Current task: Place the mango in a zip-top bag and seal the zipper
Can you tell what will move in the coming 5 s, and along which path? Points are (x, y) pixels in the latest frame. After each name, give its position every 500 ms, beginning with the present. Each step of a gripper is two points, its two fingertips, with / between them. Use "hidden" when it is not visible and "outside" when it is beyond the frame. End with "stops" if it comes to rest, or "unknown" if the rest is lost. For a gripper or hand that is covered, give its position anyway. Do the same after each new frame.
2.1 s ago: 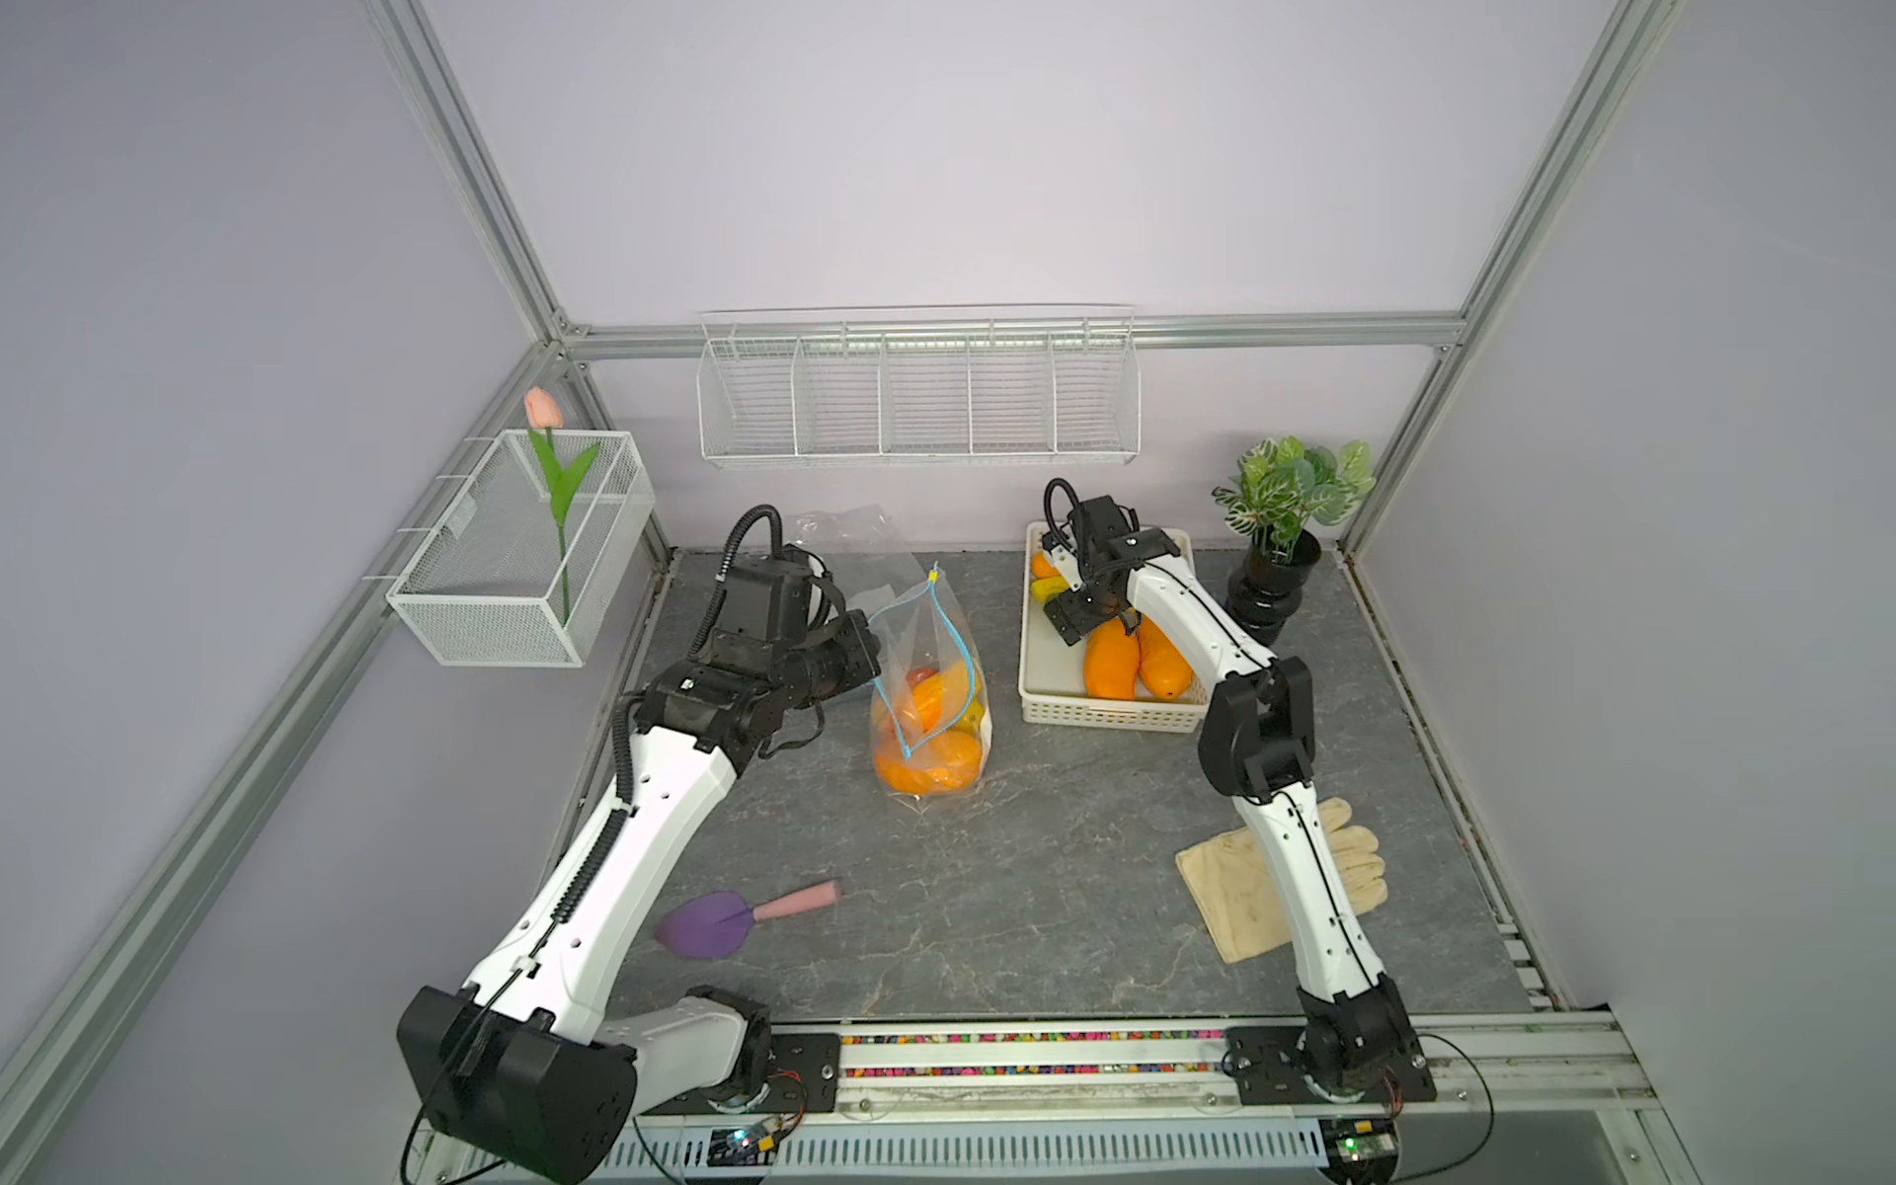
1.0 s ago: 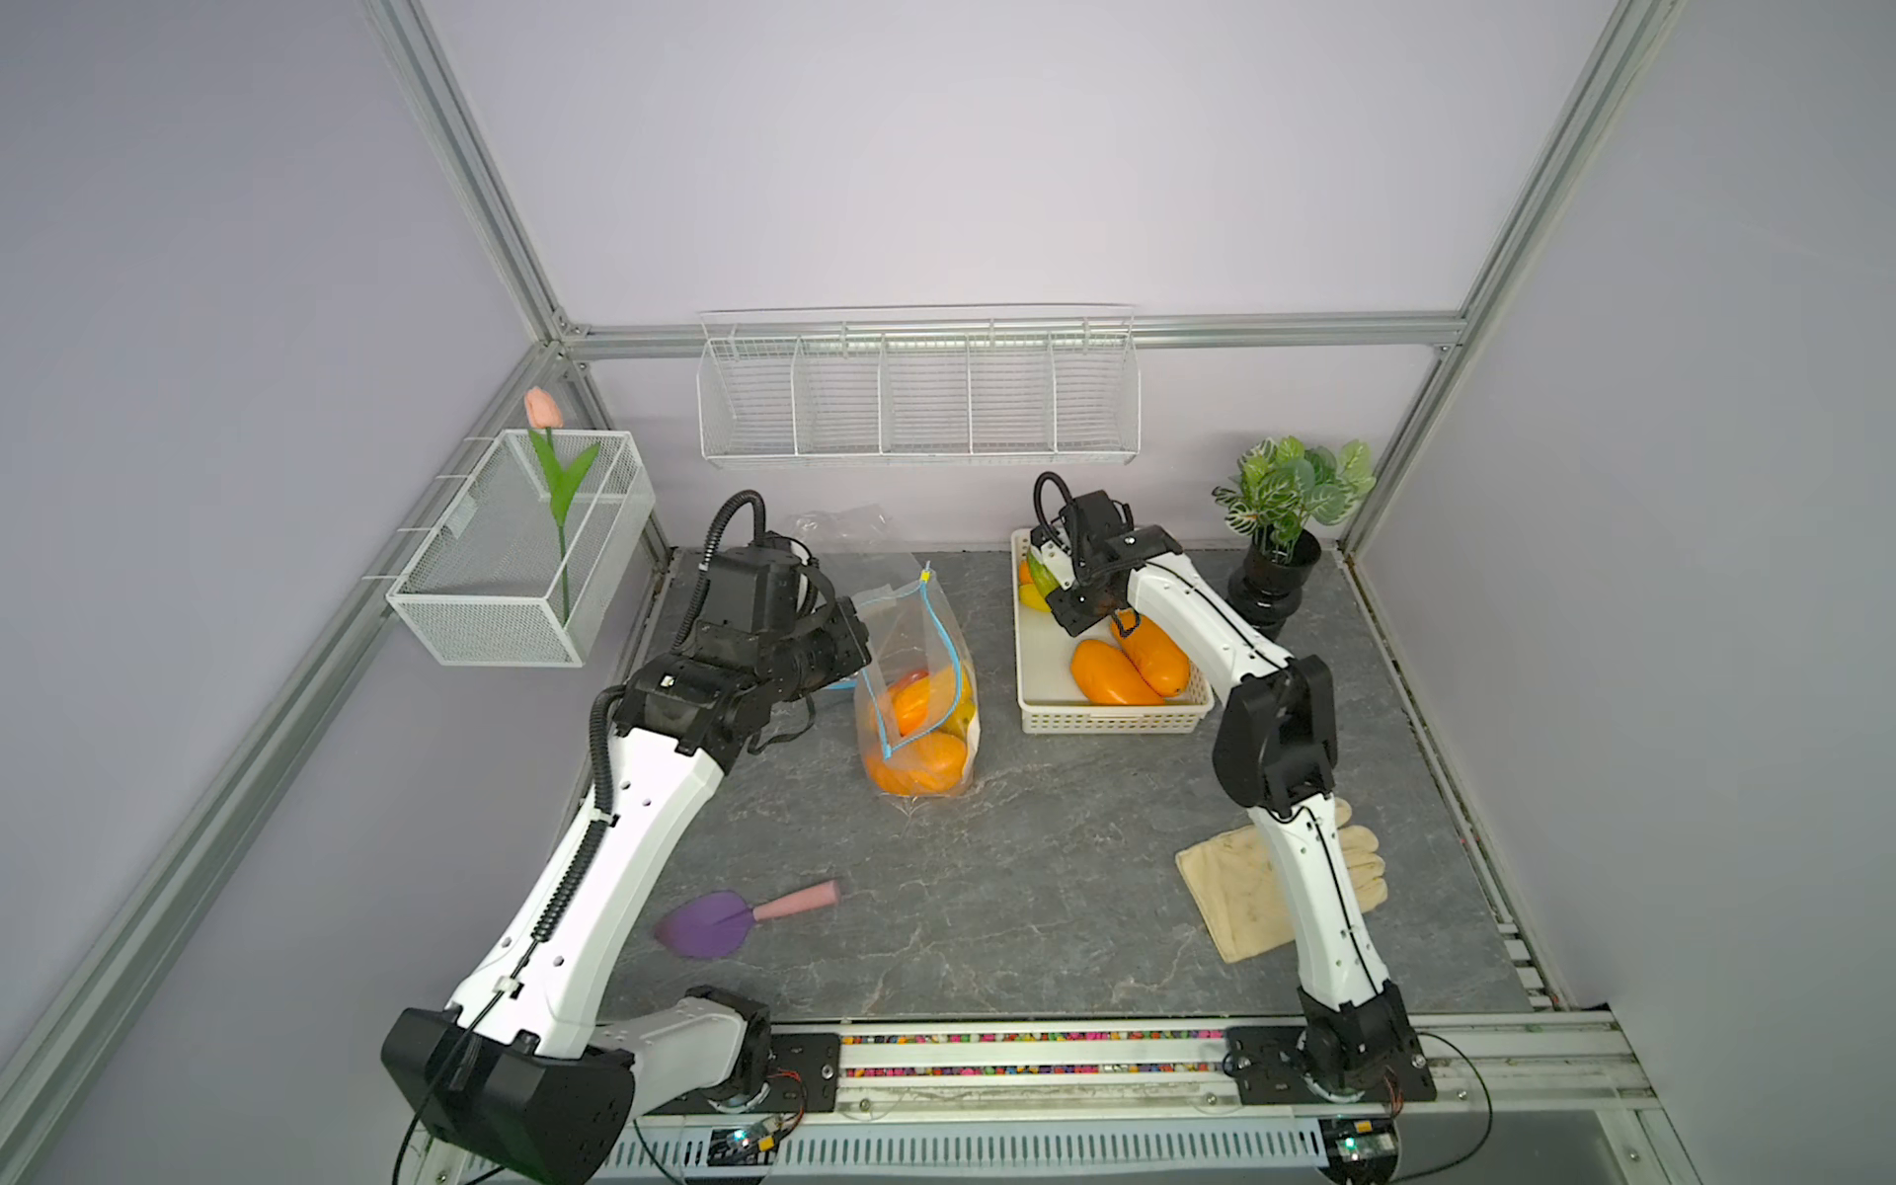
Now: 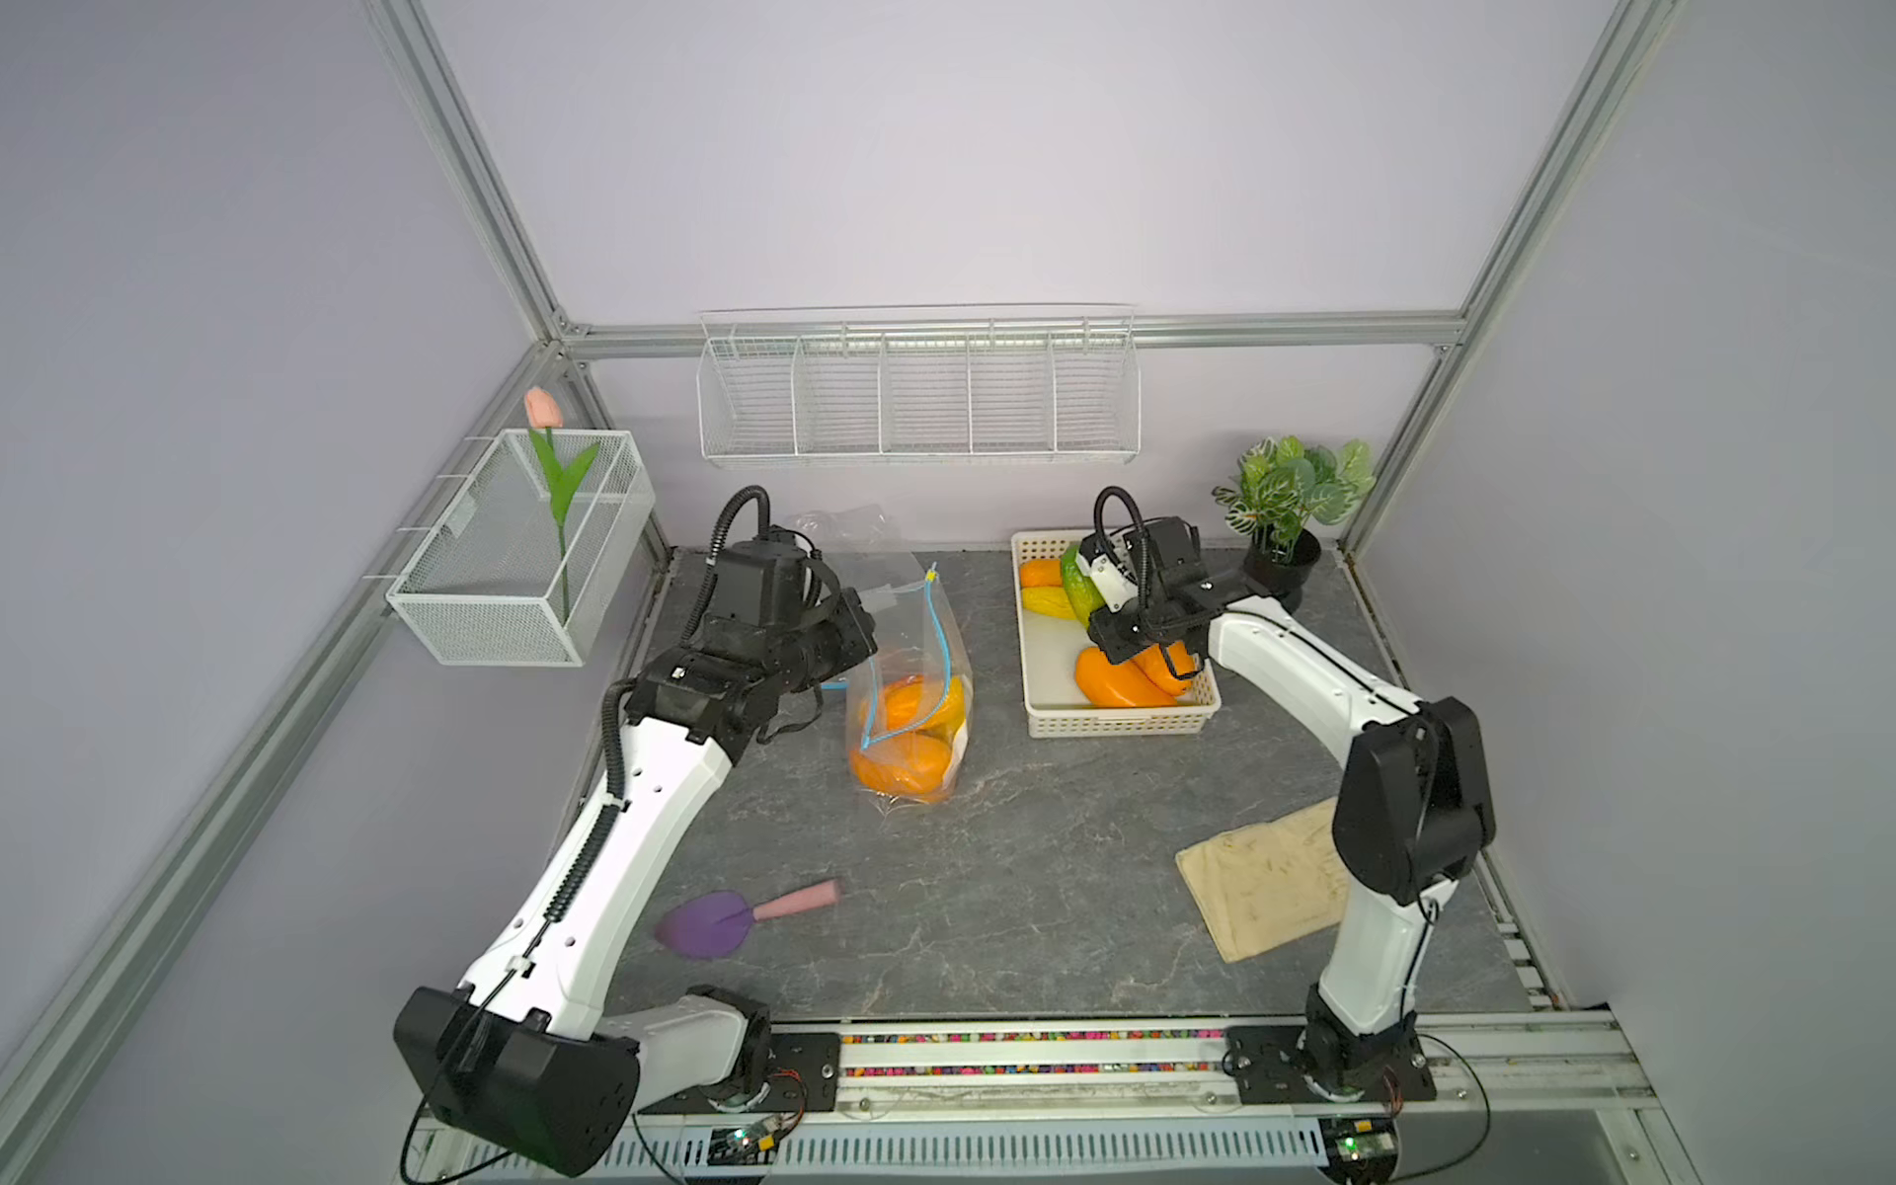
zip-top bag of mixed mangoes: (906, 693) (924, 693) (935, 695) (934, 698) (937, 699) (948, 701) (958, 707) (955, 700) (944, 688) (966, 713) (997, 746)
green-yellow mango: (1084, 584) (1058, 576) (1001, 605) (942, 666) (918, 701) (924, 706) (939, 708) (931, 704) (915, 704) (943, 741) (983, 786)
robot's left gripper: (868, 624)/(869, 623) (916, 603)/(917, 602) (928, 599)/(929, 599) (918, 603)/(920, 602) (918, 597)/(919, 596) (938, 624)/(955, 616) (899, 609)/(951, 589) (862, 600)/(918, 577) (802, 555)/(854, 526) (818, 553)/(870, 544) (896, 599)/(940, 626)
robot's right gripper: (1093, 630)/(1108, 622) (1086, 616)/(1103, 607) (975, 666)/(989, 652) (950, 693)/(987, 653) (1014, 617)/(1069, 590) (999, 641)/(1054, 642) (1005, 661)/(1058, 663) (1006, 631)/(1022, 631) (963, 582)/(964, 581) (958, 615)/(958, 614) (1020, 642)/(1022, 635)

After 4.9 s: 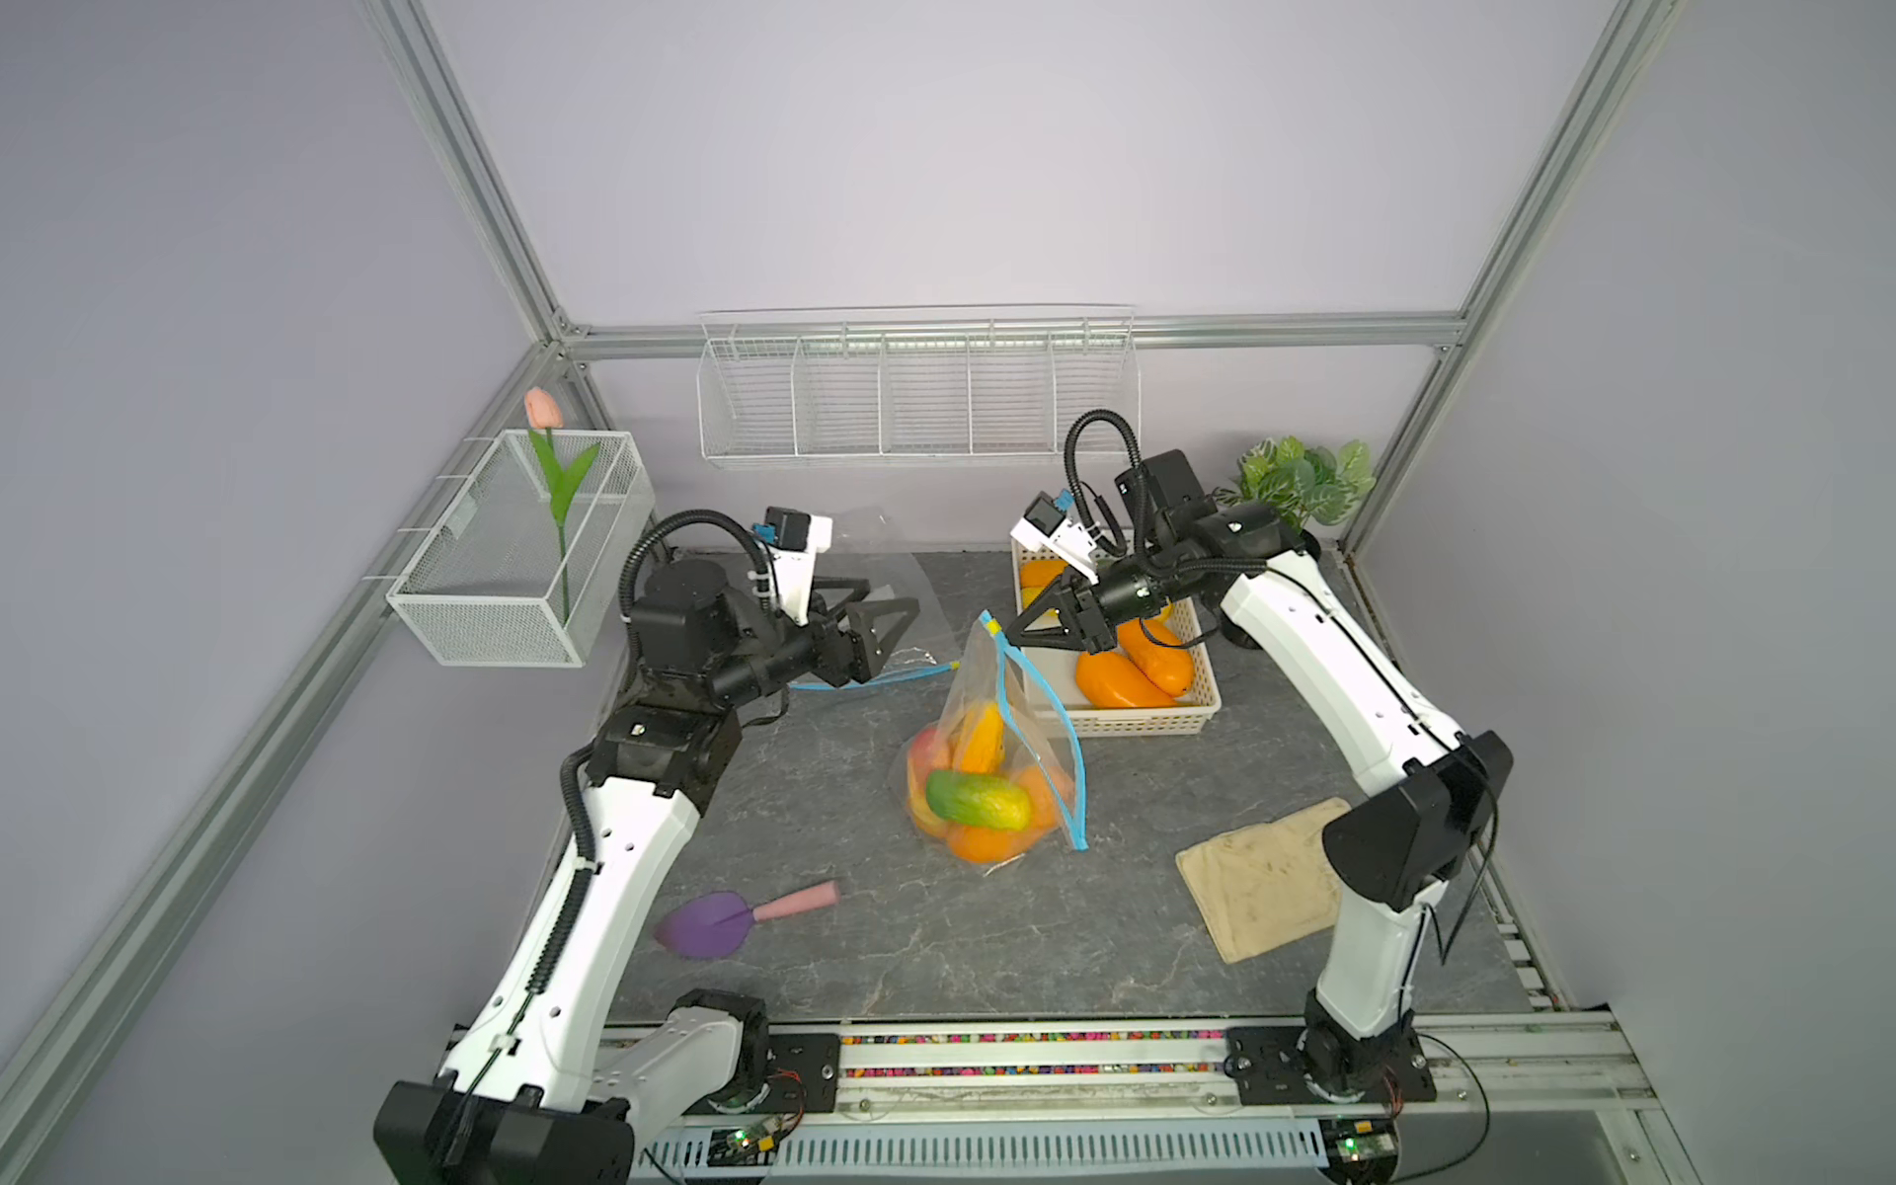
zip-top bag of mixed mangoes: (995, 752) (1004, 720) (1007, 720) (1009, 718) (1006, 708) (999, 693) (992, 678) (991, 689) stops
green-yellow mango: (981, 800) (992, 732) (995, 729) (989, 739) (981, 735) (972, 722) (963, 708) (966, 725) stops
robot's left gripper: (870, 585)/(915, 605) (942, 615)/(975, 646) (948, 611)/(981, 638) (978, 591)/(1002, 612) (993, 606)/(1003, 616) (997, 611)/(997, 611) (965, 606)/(965, 606) (963, 612)/(964, 612) (964, 608)/(965, 609) (881, 574)/(935, 589) (954, 576)/(971, 587)
robot's right gripper: (1008, 644)/(1009, 639) (1031, 665)/(1056, 635) (1052, 654)/(1103, 637) (1056, 672)/(1064, 668) (1071, 678)/(1073, 676) (1076, 674)/(1104, 650) (1040, 594)/(1078, 571) (984, 599)/(1000, 584) (977, 589)/(999, 571) (993, 613)/(1020, 597) (1008, 604)/(1034, 588)

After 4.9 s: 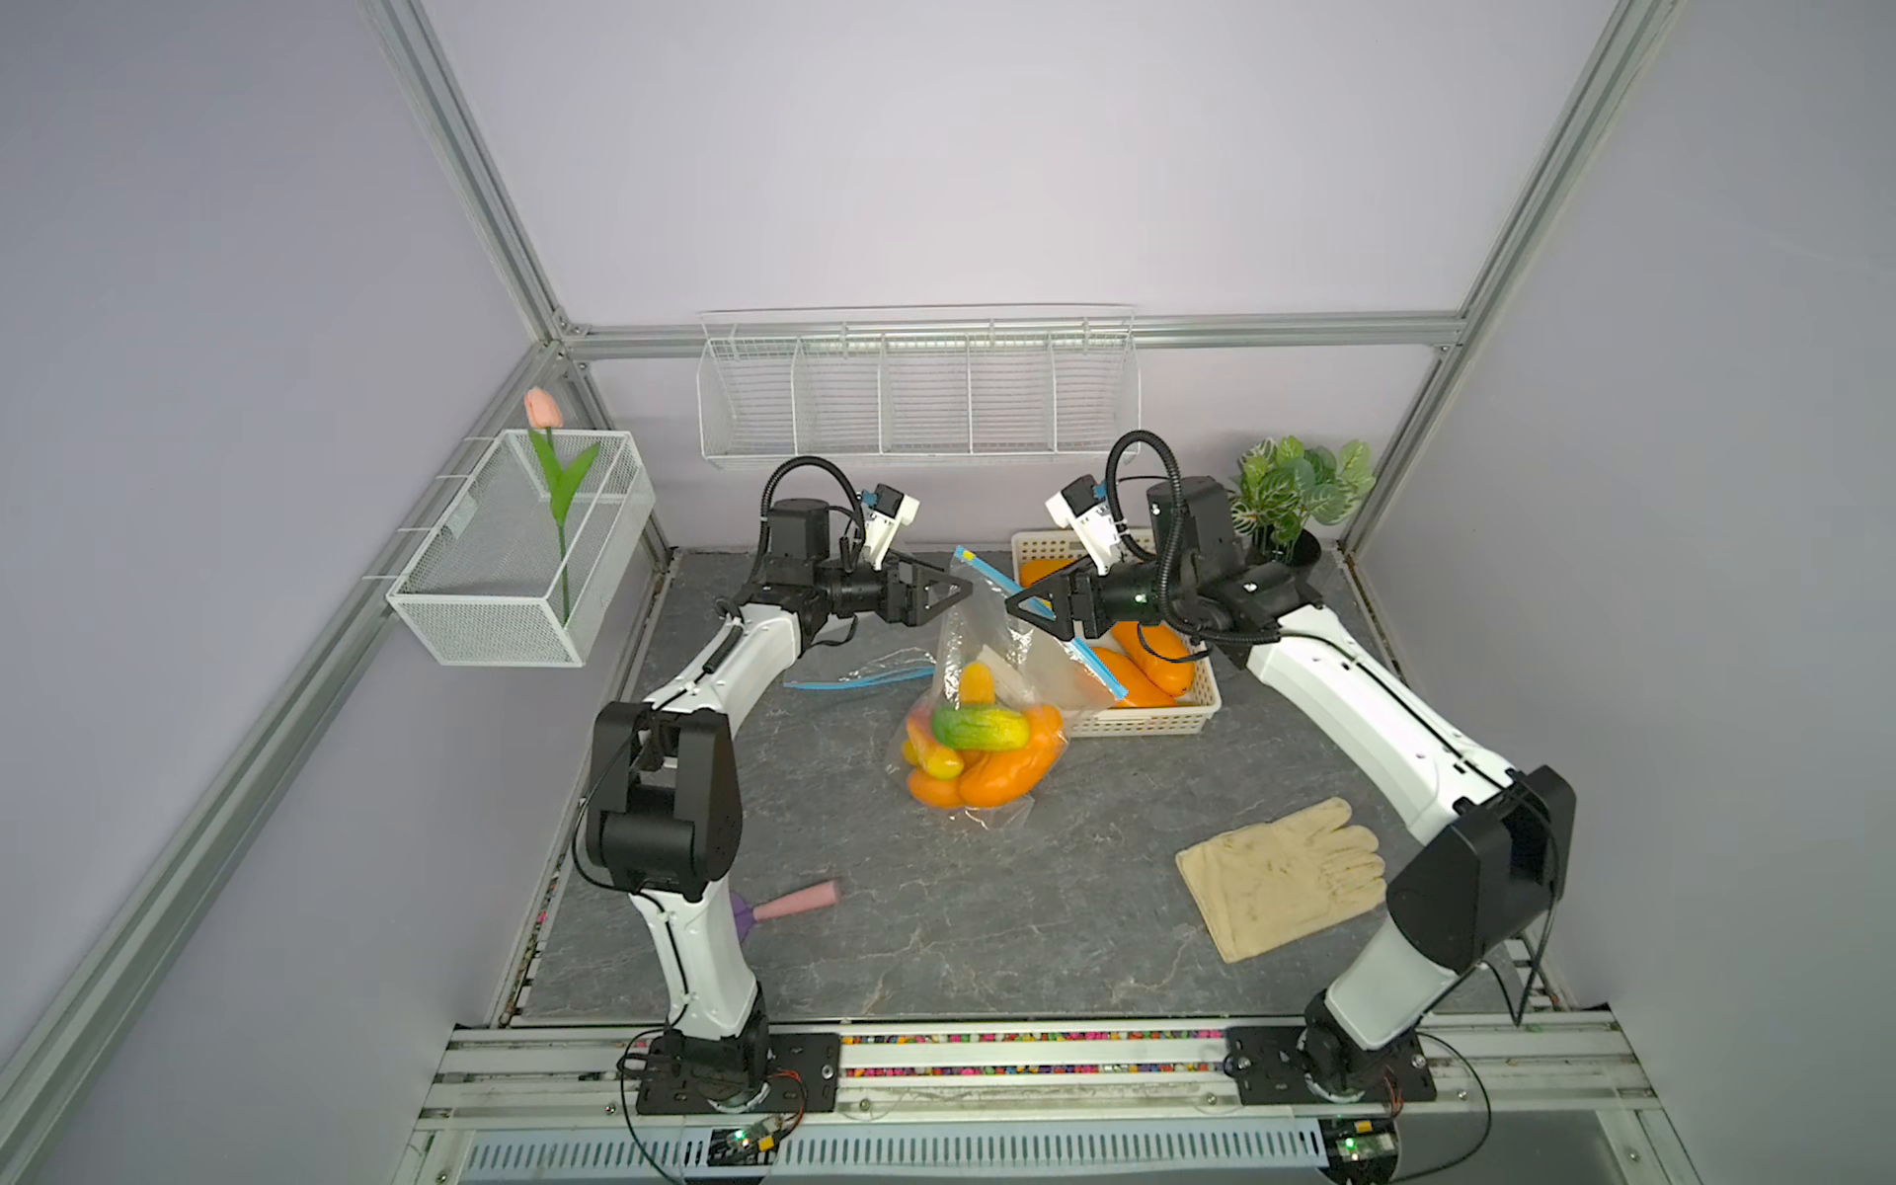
zip-top bag of mixed mangoes: (998, 693) (1001, 696) (979, 671) (983, 687) (980, 678) (976, 680) (969, 686) (958, 690) (951, 706) (1013, 741) (1040, 751)
green-yellow mango: (981, 726) (978, 731) (953, 707) (963, 727) (956, 718) (947, 720) (937, 717) (924, 711) (925, 732) (989, 778) (1020, 794)
robot's left gripper: (947, 575)/(972, 590) (974, 589)/(974, 590) (963, 582)/(964, 583) (962, 591)/(962, 591) (960, 592)/(961, 592) (960, 598)/(961, 599) (957, 589)/(958, 589) (935, 575)/(952, 582) (820, 556)/(885, 580) (928, 572)/(966, 617) (988, 607)/(998, 651)
robot's right gripper: (1008, 604)/(1034, 587) (1016, 590)/(1043, 576) (970, 575)/(997, 557) (956, 587)/(969, 576) (953, 577)/(961, 570) (960, 583)/(963, 580) (969, 585)/(972, 582) (953, 569)/(957, 567) (924, 618)/(926, 615) (999, 630)/(1001, 626) (1011, 641)/(1012, 638)

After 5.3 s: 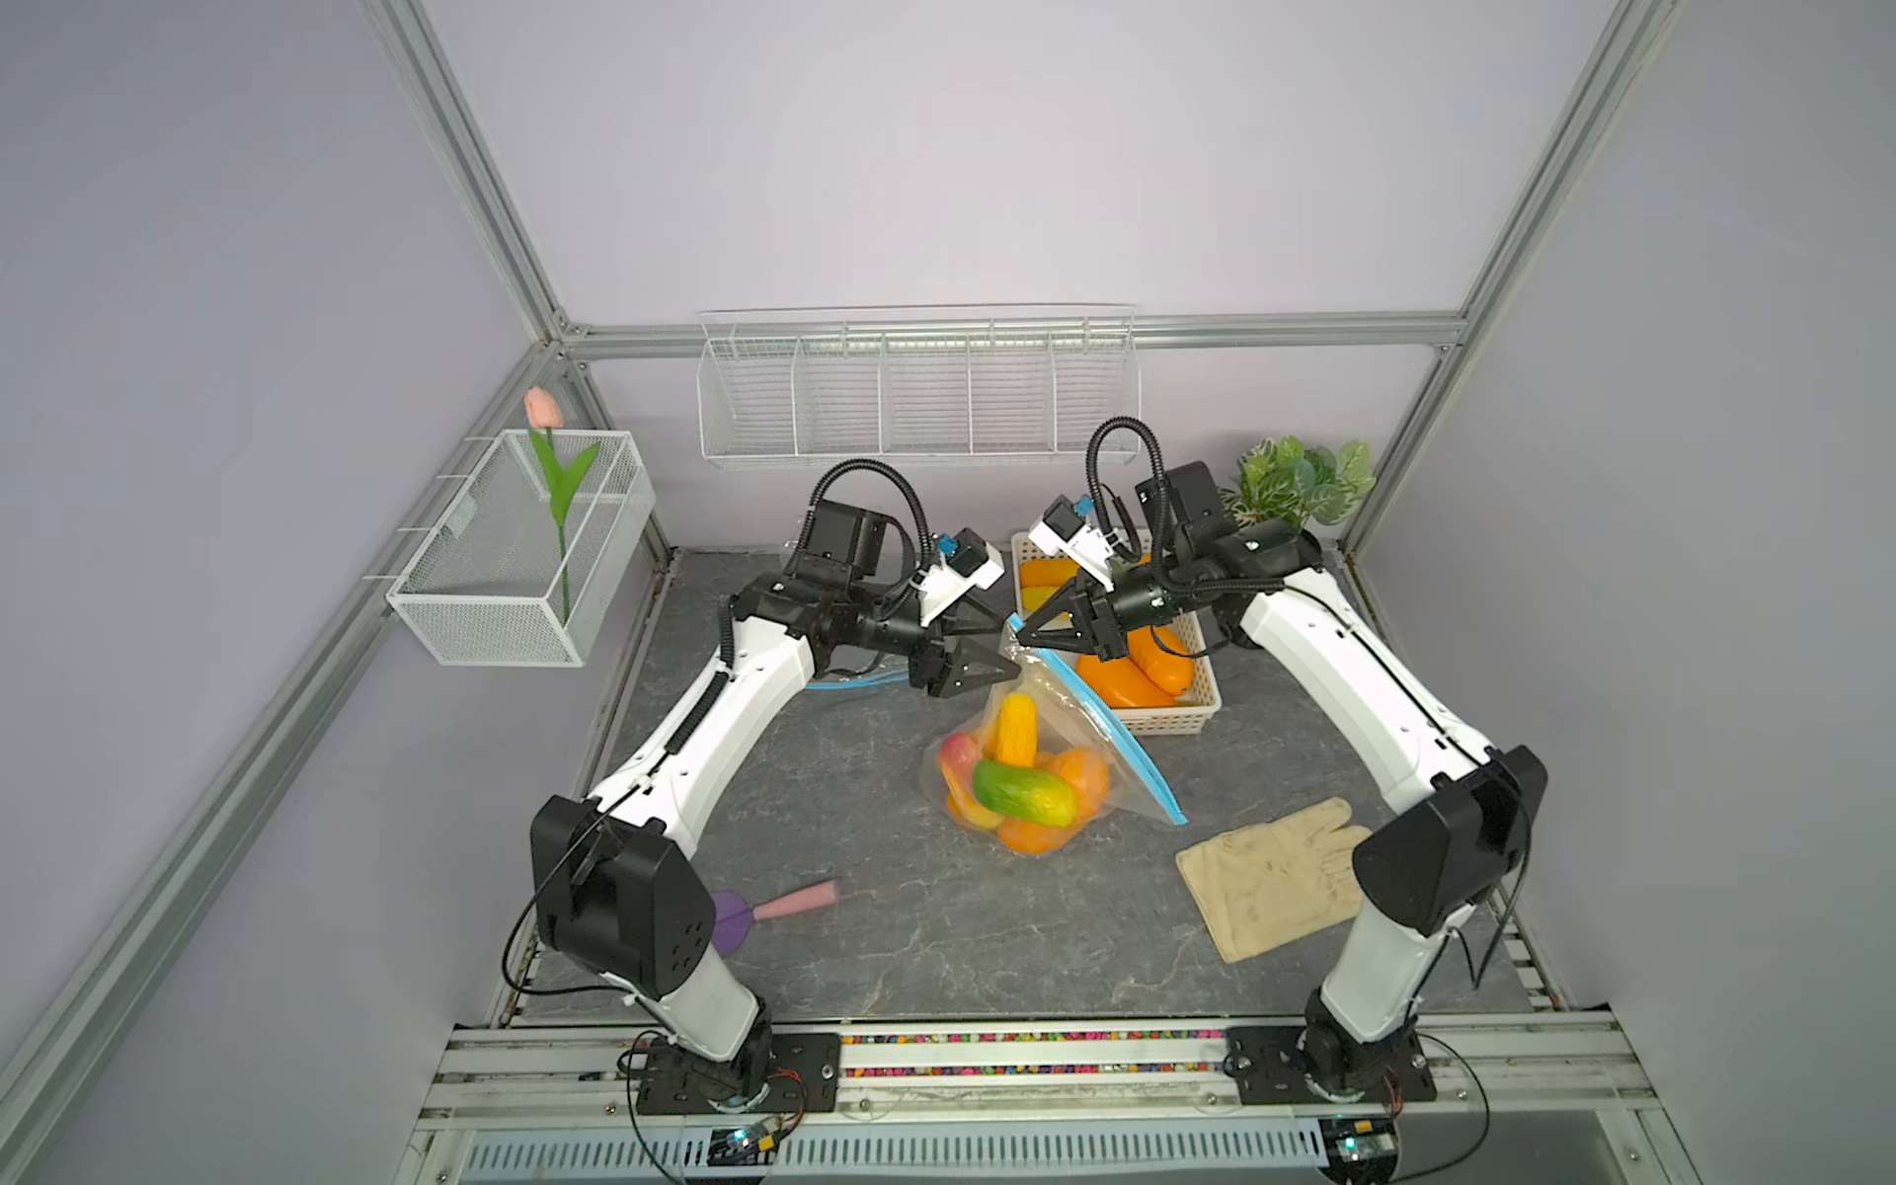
zip-top bag of mixed mangoes: (1046, 750) (1040, 747) (1030, 734) (1010, 714) (980, 683) (928, 647) (805, 666) (601, 752) stops
green-yellow mango: (1028, 794) (1025, 791) (1017, 775) (992, 752) (969, 728) (927, 693) (895, 675) hidden hidden hidden (637, 708)
robot's left gripper: (1008, 627)/(1017, 671) (1025, 638)/(1025, 639) (1019, 623)/(1020, 624) (997, 609)/(998, 609) (937, 578)/(939, 579) (892, 567)/(894, 567) (696, 573)/(698, 572) (669, 618)/(674, 616) (691, 606)/(710, 596) (850, 594)/(896, 608) (886, 642)/(921, 672)
robot's right gripper: (1019, 642)/(1020, 639) (1024, 639)/(1025, 635) (1026, 628)/(1028, 625) (1040, 636)/(1042, 633) (1071, 660)/(1074, 657) (1086, 672)/(1088, 670) (1059, 676)/(1096, 653) (1067, 694)/(1110, 669) (1068, 696)/(1113, 671) (1089, 689)/(1138, 669) (1121, 689)/(1172, 678)

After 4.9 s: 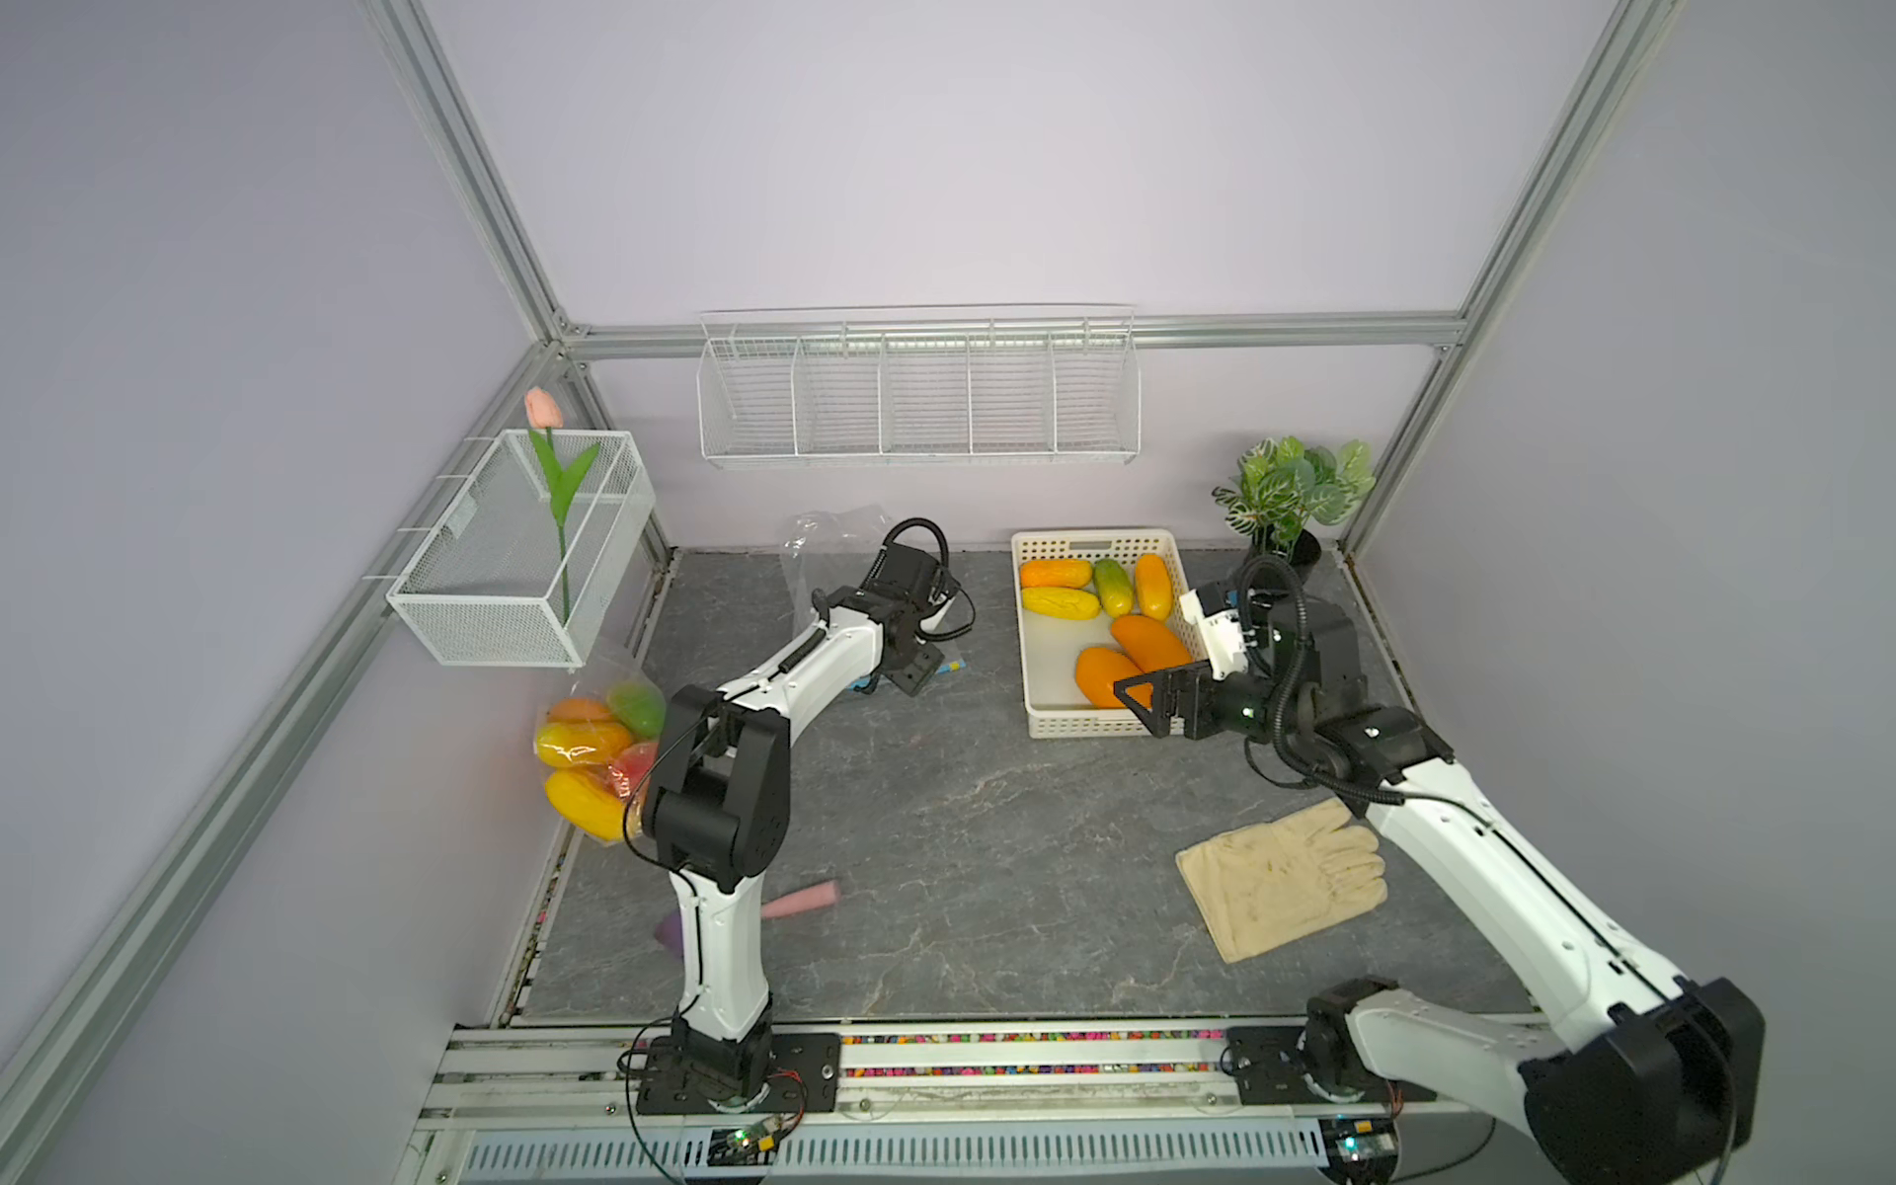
clear bag with blue zipper: (862, 607) (862, 607) (862, 606) (867, 620) (879, 660) (897, 683) (925, 679) (938, 678) (944, 686) stops
robot's left gripper: (884, 644)/(921, 674) (886, 650)/(916, 680) (892, 652)/(911, 673) (898, 626)/(899, 626) (907, 588)/(909, 588) (960, 630)/(962, 630) (983, 631)/(984, 630) (973, 628)/(974, 627) (973, 645)/(974, 644) stops
robot's right gripper: (1117, 686)/(1168, 674) (1132, 688)/(1183, 679) (1137, 692)/(1188, 685) (1134, 695)/(1182, 693) (1021, 694)/(1070, 690) (986, 675)/(1022, 673) (990, 662)/(1000, 662) (1028, 667)/(1030, 667) (1013, 690)/(1042, 687) (1081, 683)/(1131, 666) (1089, 690)/(1137, 666)

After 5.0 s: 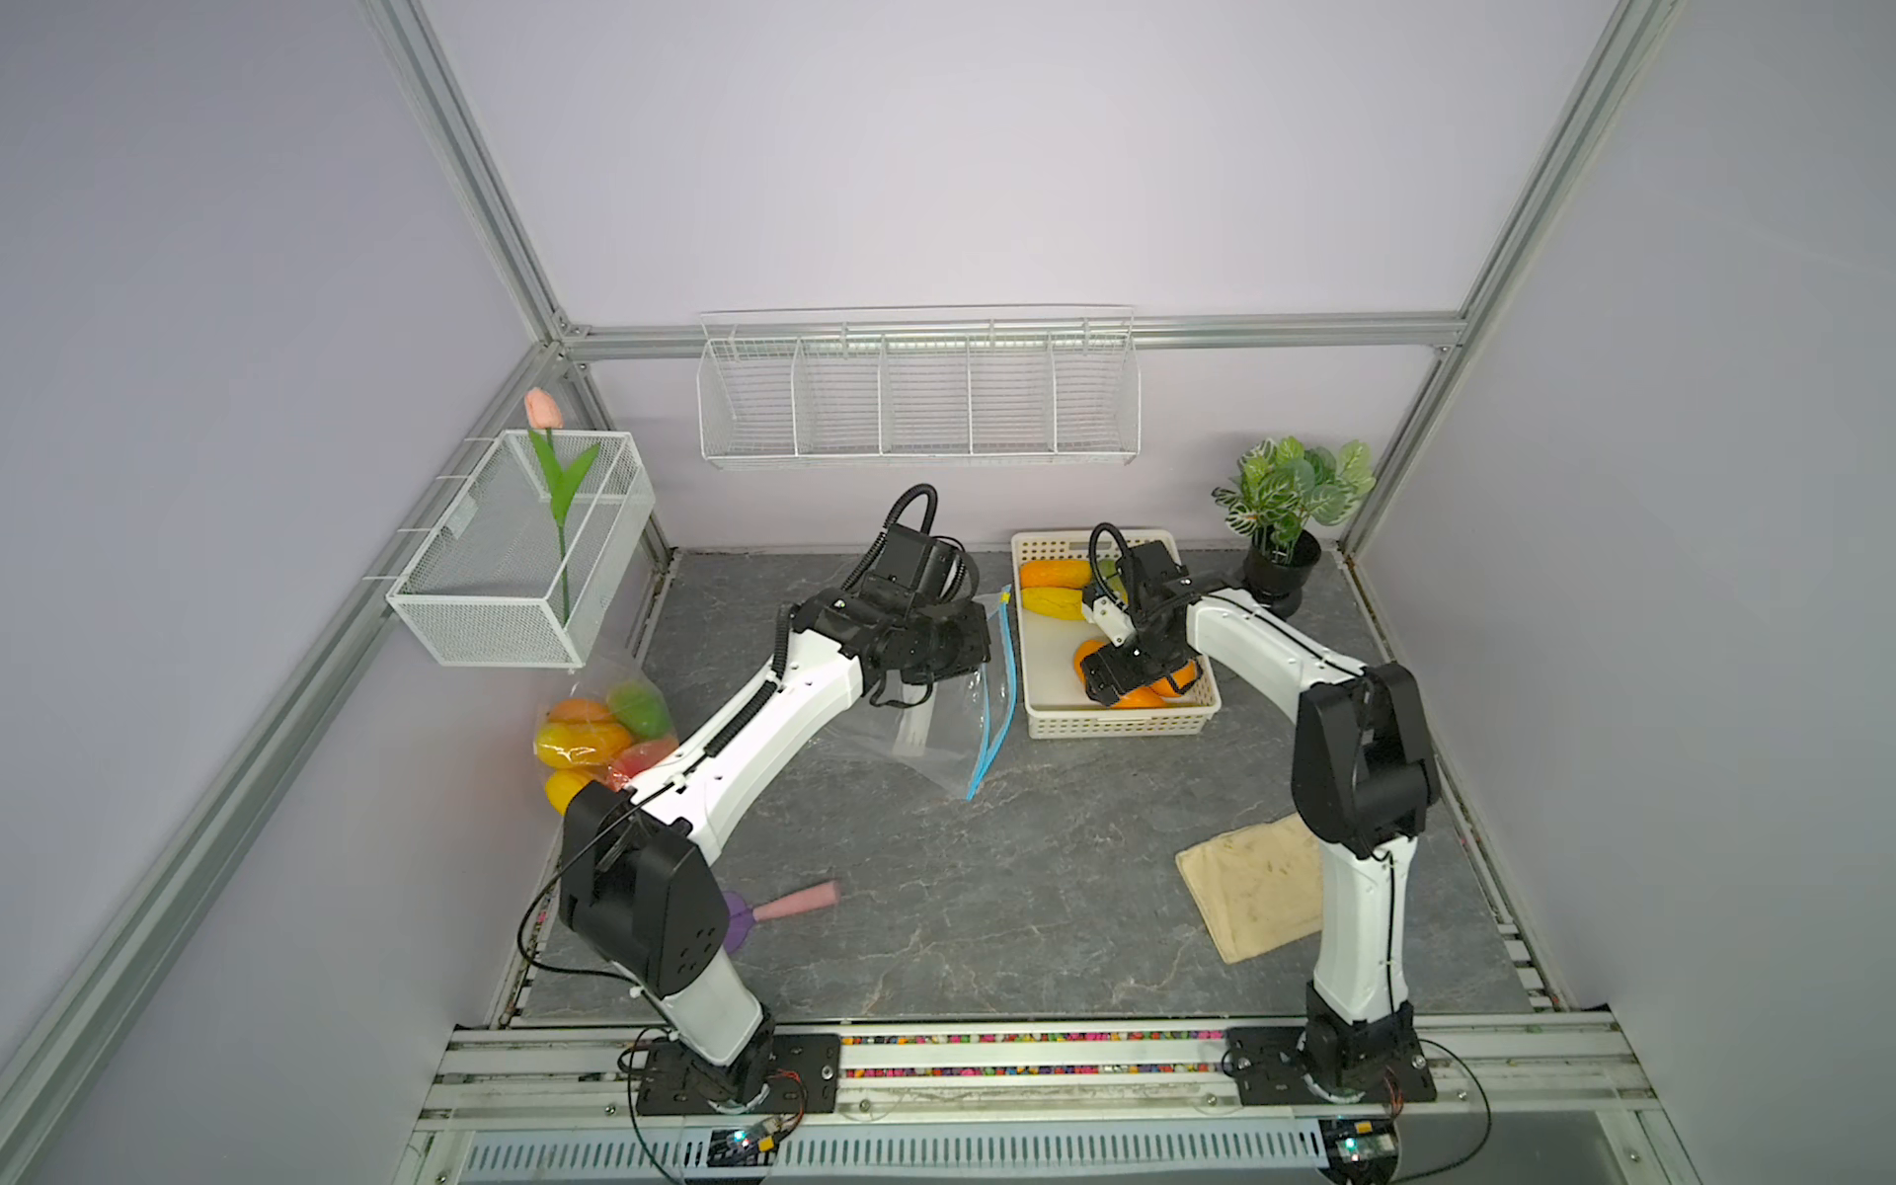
clear bag with blue zipper: (945, 696) (945, 696) (948, 664) (975, 655) (985, 642) (957, 658) (937, 660) (954, 670) stops
oval orange mango: (1120, 672) (1123, 675) (1120, 590) (1049, 587) (1021, 634) (944, 728) (905, 726) stops
long orange mango: (1164, 655) (1167, 655) (1164, 655) (1164, 655) (1164, 655) (1164, 655) (1164, 655) (1161, 655) (1146, 642) (1127, 575) (1049, 568)
robot's left gripper: (984, 652)/(985, 651) (987, 652)/(989, 651) (994, 614)/(996, 613) (1007, 596)/(1008, 595) (1005, 581)/(1006, 581) (979, 583)/(980, 582) (966, 594)/(967, 593) (977, 607)/(978, 606) stops
robot's right gripper: (1089, 690)/(1137, 666) (1085, 686)/(1130, 663) (1086, 579)/(1135, 570) (1028, 580)/(1058, 562) (1030, 589)/(1059, 566) (1019, 608)/(1054, 589) (1111, 613)/(1171, 610) (1133, 660)/(1186, 637) (1131, 673)/(1173, 653) (1123, 567)/(1172, 565) (1010, 589)/(1042, 574)

